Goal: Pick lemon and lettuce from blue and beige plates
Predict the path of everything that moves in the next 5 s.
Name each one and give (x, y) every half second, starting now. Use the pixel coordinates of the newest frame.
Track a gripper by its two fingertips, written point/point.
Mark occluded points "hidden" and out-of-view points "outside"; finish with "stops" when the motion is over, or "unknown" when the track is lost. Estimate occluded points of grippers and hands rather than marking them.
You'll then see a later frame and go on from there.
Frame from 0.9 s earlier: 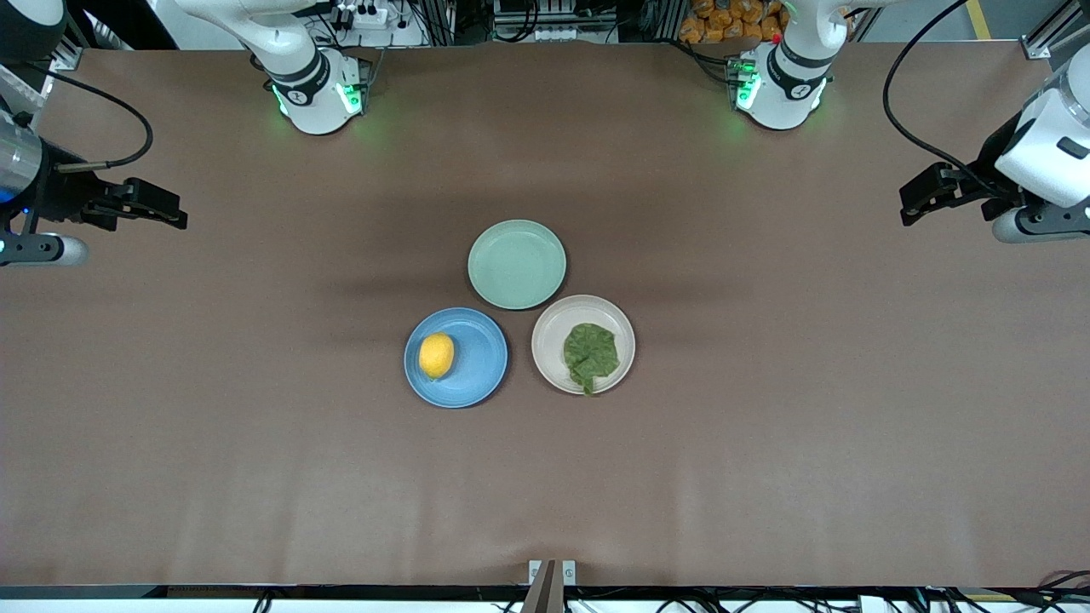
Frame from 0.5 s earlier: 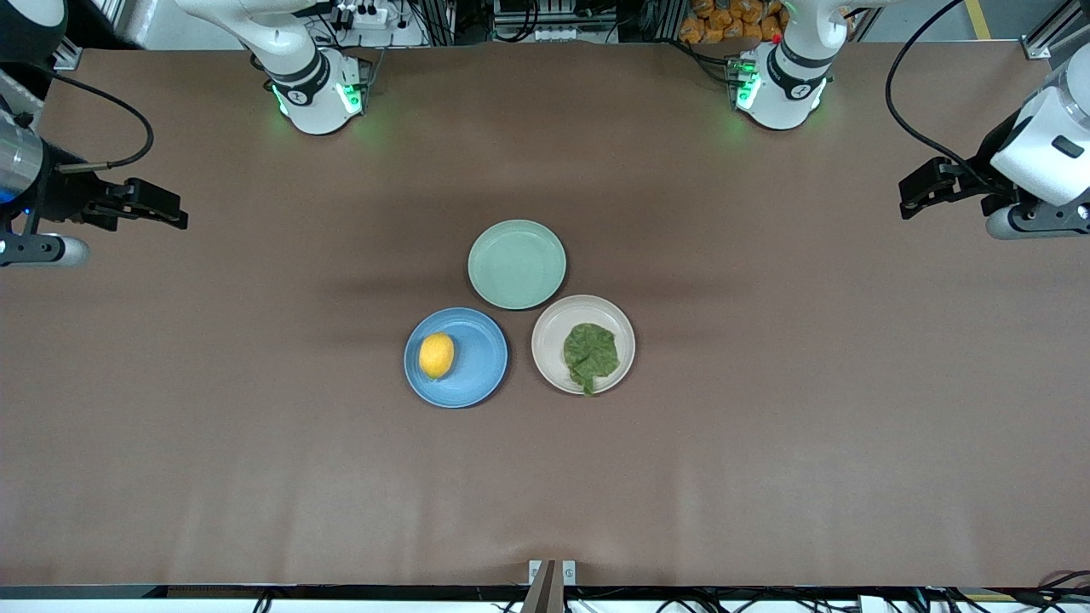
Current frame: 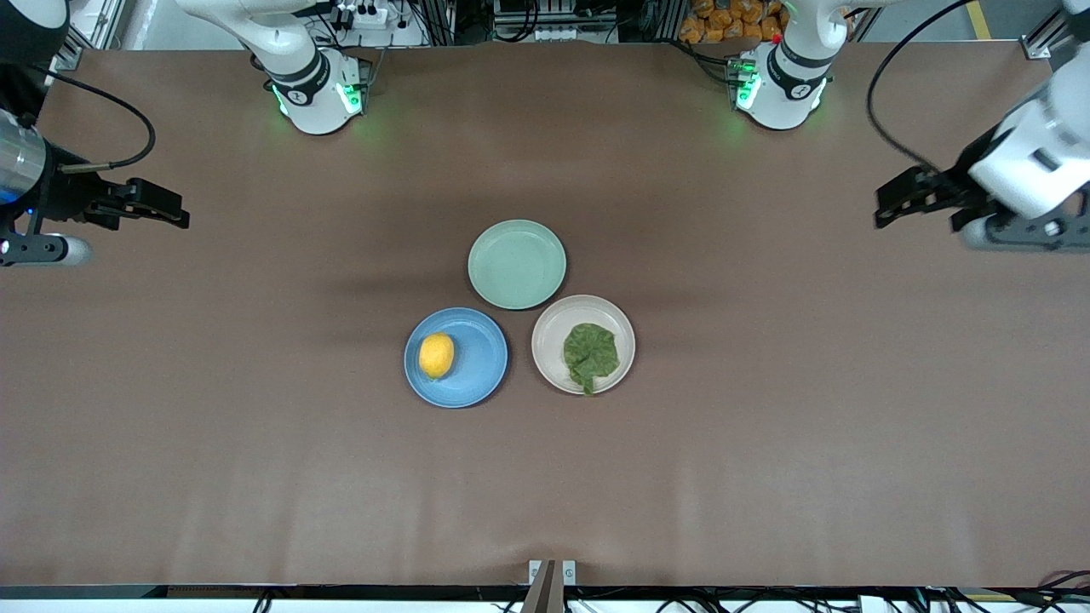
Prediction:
yellow lemon: (436, 354) (436, 354) (436, 354) (436, 354) (436, 354) (436, 354) (436, 354) (432, 354) (404, 355) (360, 355) (282, 350)
green lettuce leaf: (589, 354) (589, 354) (589, 354) (589, 354) (589, 354) (589, 354) (589, 354) (589, 354) (589, 355) (611, 359) (723, 367)
robot's left gripper: (880, 222)/(950, 224) (708, 283)/(770, 293) (613, 312)/(668, 322) (577, 334)/(625, 341) (565, 343)/(609, 350) (566, 354)/(606, 359) (569, 357)/(605, 361) (576, 361)/(597, 363) (577, 361)/(580, 361) (598, 362)/(600, 362) (727, 374)/(728, 374)
robot's right gripper: (120, 223)/(184, 221) (120, 222)/(184, 220) (121, 226)/(185, 223) (141, 241)/(205, 239) (276, 305)/(332, 310) (380, 342)/(427, 350) (412, 344)/(457, 349) (423, 349)/(466, 354) (431, 353)/(460, 357) (351, 351)/(382, 356) (266, 341)/(296, 342)

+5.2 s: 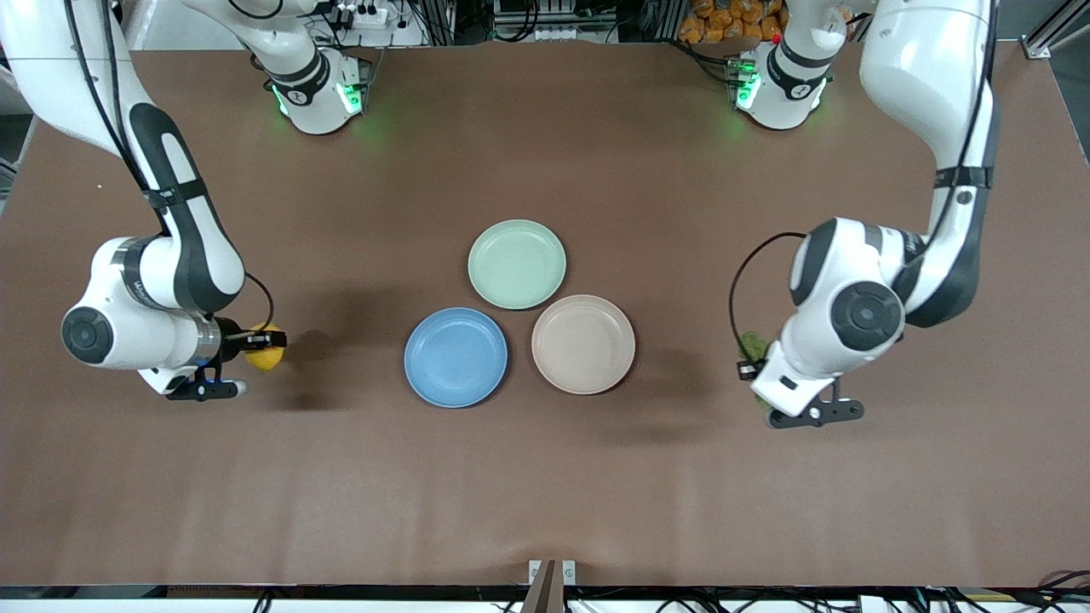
robot's left gripper: (763, 377)/(764, 377) (783, 379)/(785, 378) (792, 386)/(828, 378) (860, 322)/(925, 309) (888, 263)/(961, 258) (910, 232)/(984, 229) (922, 231)/(996, 227) stops
robot's right gripper: (255, 343)/(283, 341) (250, 343)/(278, 340) (230, 338)/(273, 334) (170, 326)/(220, 320) (76, 250)/(140, 244) (68, 227)/(135, 220) (70, 228)/(137, 221) (85, 225)/(152, 221) stops

